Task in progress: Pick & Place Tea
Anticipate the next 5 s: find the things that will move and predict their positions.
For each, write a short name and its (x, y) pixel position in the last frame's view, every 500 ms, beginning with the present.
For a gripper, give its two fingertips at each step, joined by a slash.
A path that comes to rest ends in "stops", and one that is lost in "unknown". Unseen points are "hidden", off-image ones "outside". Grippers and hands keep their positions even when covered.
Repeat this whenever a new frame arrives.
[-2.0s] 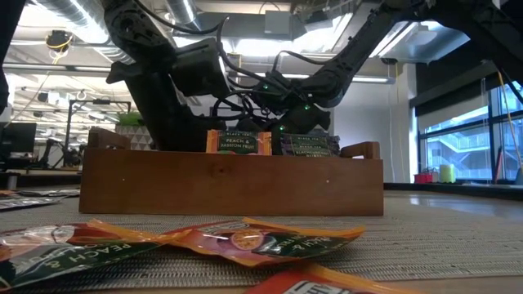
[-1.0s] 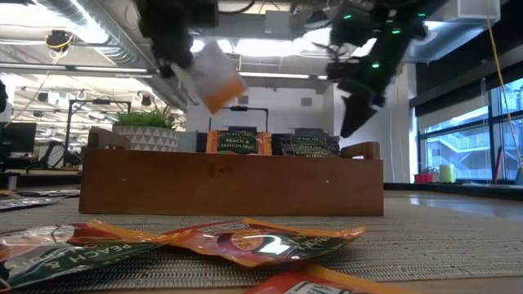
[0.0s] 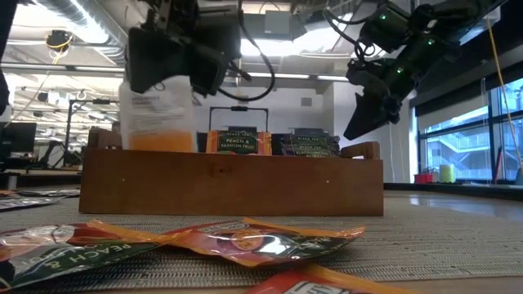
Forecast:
white Tazo tea packet: (157, 117) (163, 123) (163, 133) (161, 145) (159, 156) stops
robot's left gripper: (137, 94)/(138, 94) (149, 100)/(149, 100) (145, 109)/(145, 109) (142, 110)/(142, 110) (141, 113)/(142, 108) (166, 102)/(168, 95) (220, 135)/(221, 132) (271, 105)/(272, 101) (274, 97)/(274, 93) (274, 94)/(274, 89) (274, 92)/(274, 87)
robot's right gripper: (345, 137)/(347, 138) (345, 137)/(347, 138) (345, 136)/(347, 138) (345, 136)/(347, 138) (345, 136)/(347, 138) (345, 136)/(347, 138) (342, 134)/(345, 136) (341, 133)/(345, 135) (333, 135)/(341, 137) (332, 180)/(341, 179) (357, 198)/(366, 196)

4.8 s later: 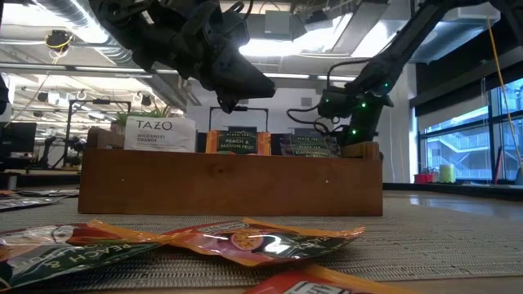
orange peach tea packet: hidden (378, 193) (411, 197) (453, 202) (446, 201) (442, 201) (442, 201) (442, 201) (440, 201) stops
robot's left gripper: (274, 92)/(274, 87) (274, 92)/(274, 87) (274, 91)/(274, 86) (288, 73)/(288, 69) (342, 112)/(344, 110) (354, 130)/(355, 129) (381, 125)/(382, 126) (396, 165)/(398, 167) (395, 167)/(397, 169) (389, 174)/(390, 176) (406, 149)/(407, 152)
robot's right gripper: (342, 193)/(351, 191) (374, 205)/(382, 200) (420, 204)/(427, 200) (459, 204)/(466, 202) (437, 199)/(443, 197) (442, 150)/(447, 154) (454, 172)/(463, 180) (453, 188)/(465, 195) (446, 197)/(460, 204) stops

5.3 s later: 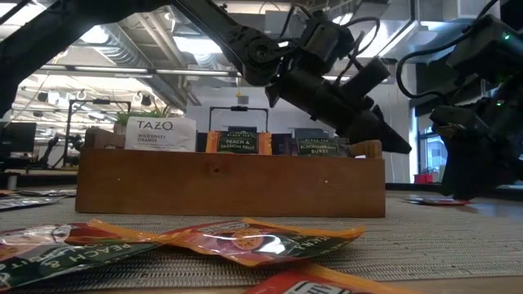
orange peach tea packet: (437, 202) (436, 202) (432, 203) (432, 202) (435, 201) (440, 201) (441, 201) (441, 199) (422, 175) (391, 138) (367, 107)
robot's left gripper: (408, 147)/(410, 150) (408, 171)/(410, 175) (410, 187)/(411, 191) (411, 197)/(411, 201) (409, 199)/(410, 202) (405, 199)/(406, 202) (405, 201)/(405, 201) (405, 199)/(405, 199) (405, 134)/(405, 134) (335, 59)/(335, 59) (320, 75)/(322, 72)
robot's right gripper: (444, 198)/(456, 205) (440, 197)/(452, 204) (437, 204)/(450, 210) (441, 206)/(447, 209) (444, 205)/(452, 211) (453, 202)/(465, 212) (451, 205)/(457, 210) (453, 208)/(453, 208) (438, 190)/(438, 191) (403, 129)/(403, 129) (383, 102)/(383, 102)

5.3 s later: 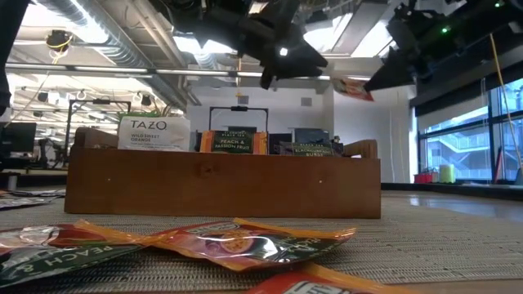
orange peach tea packet: (352, 88) (346, 83) (343, 80) (341, 85) (338, 78) (336, 73) (310, 72) (262, 82) (239, 100) (227, 123) (229, 130)
robot's left gripper: (322, 71)/(327, 63) (321, 70)/(327, 60) (322, 69)/(327, 59) (318, 80)/(323, 70) (320, 75)/(325, 66) (324, 67)/(324, 66) (298, 67)/(298, 67) (241, 59)/(240, 59) (232, 85)/(232, 85) (224, 105)/(224, 104) (224, 105)/(224, 104)
robot's right gripper: (364, 88)/(364, 89) (356, 84)/(357, 84) (352, 76)/(352, 76) (358, 87)/(358, 87) (350, 75)/(350, 76) (349, 72)/(349, 72) (362, 93)/(363, 97) (362, 97)/(364, 102) (361, 110)/(363, 113) stops

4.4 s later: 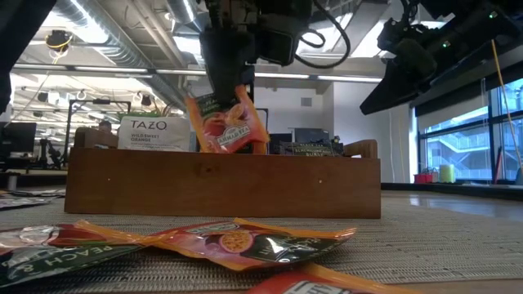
orange peach tea packet: (227, 123) (228, 123) (233, 157) (235, 171) stops
robot's left gripper: (223, 105)/(223, 105) (224, 105)/(224, 104) (225, 110)/(224, 100) (240, 62)/(235, 48) (256, 25)/(252, 15) (237, 74)/(240, 69) (227, 69)/(228, 61) (218, 61)/(220, 52) (202, 79)/(204, 73) (174, 97)/(178, 93) (180, 95)/(185, 92)
robot's right gripper: (361, 110)/(362, 113) (361, 110)/(363, 113) (361, 110)/(363, 113) (362, 111)/(363, 113) (360, 107)/(360, 110) (339, 74)/(340, 78) (356, 59)/(350, 77) (335, 121)/(338, 129) (319, 126)/(325, 131) (304, 100)/(311, 106) (315, 130)/(323, 133)

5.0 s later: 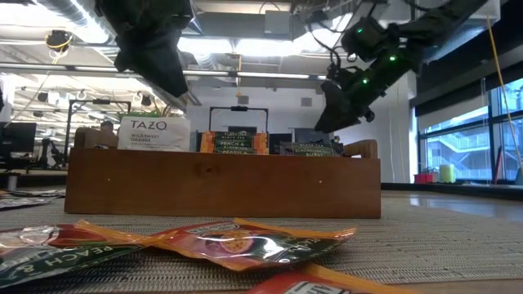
robot's left gripper: (180, 95)/(185, 92) (182, 94)/(188, 91) (183, 94)/(188, 91) (195, 87)/(201, 83) (228, 105)/(234, 101) (230, 125)/(235, 125) (236, 132)/(240, 132) (247, 154)/(251, 156) (261, 155)/(264, 155) (267, 168)/(271, 167) (269, 168)/(276, 164)
robot's right gripper: (315, 130)/(323, 133) (300, 158)/(308, 160) (314, 189)/(322, 188) (336, 198)/(342, 196) (320, 202)/(326, 198) (301, 185)/(306, 183) (289, 149)/(290, 152) (307, 146)/(310, 150) (305, 160)/(312, 168) (307, 170)/(316, 177) (309, 181)/(318, 186)

